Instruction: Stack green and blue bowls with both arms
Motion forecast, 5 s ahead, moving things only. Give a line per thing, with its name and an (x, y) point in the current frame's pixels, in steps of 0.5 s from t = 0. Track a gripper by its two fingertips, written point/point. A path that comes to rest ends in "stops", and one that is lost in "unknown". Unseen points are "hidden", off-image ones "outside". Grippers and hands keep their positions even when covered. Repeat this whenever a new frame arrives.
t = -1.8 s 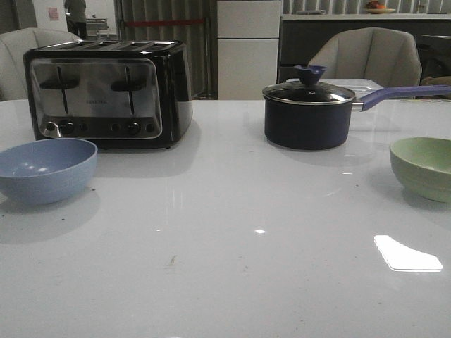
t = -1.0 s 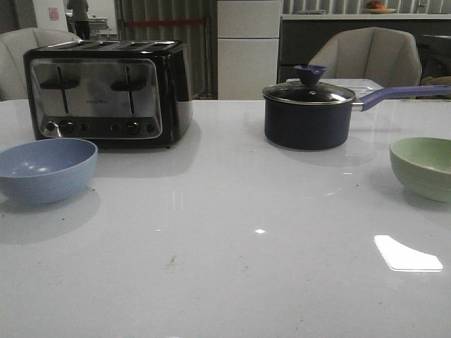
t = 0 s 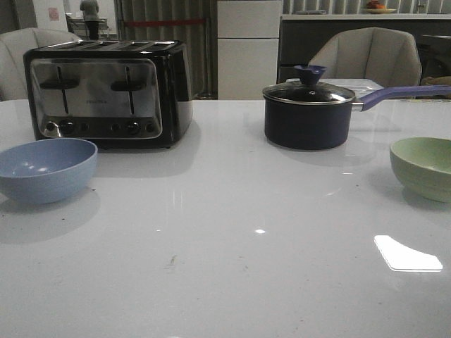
green bowl: (440, 170) (440, 170) (440, 170) (440, 170) (440, 170) (440, 170) (441, 169) (447, 168) (394, 126) (296, 181) (228, 221)
robot's right gripper: outside outside outside outside outside outside outside outside (440, 131)/outside (279, 169)/(291, 168) (263, 209)/(279, 206)

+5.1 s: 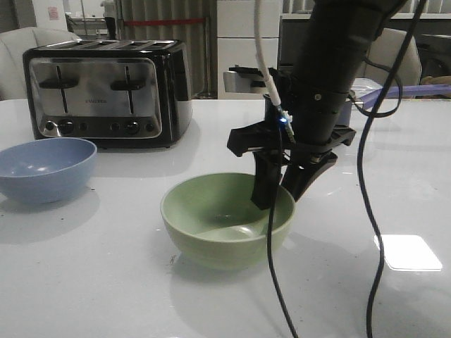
blue bowl: (44, 171) (44, 171) (44, 171) (44, 171) (44, 171) (44, 171) (44, 171) (43, 171) (43, 150) (101, 122) (189, 122)
robot's left gripper: outside outside outside outside outside outside outside/(11, 160) outside/(19, 178) outside/(3, 171) (47, 91)/(57, 92) (168, 91)/(177, 93)
robot's right gripper: (259, 210)/(284, 205) (282, 79)/(316, 78) outside outside outside outside outside stops

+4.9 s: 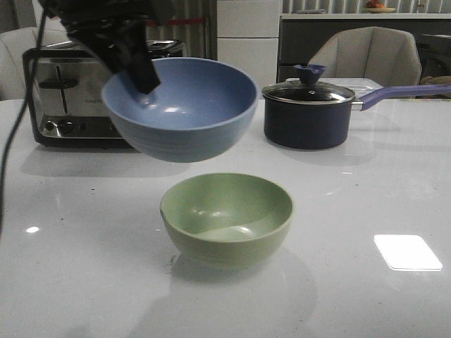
blue bowl: (180, 110) (209, 150) (229, 184) (225, 194) stops
robot's left gripper: (137, 95)/(145, 97) (192, 139)/(200, 141) (190, 166)/(198, 168) (185, 172)/(197, 176) (172, 131)/(205, 139) (59, 35)/(96, 38) outside outside outside outside outside

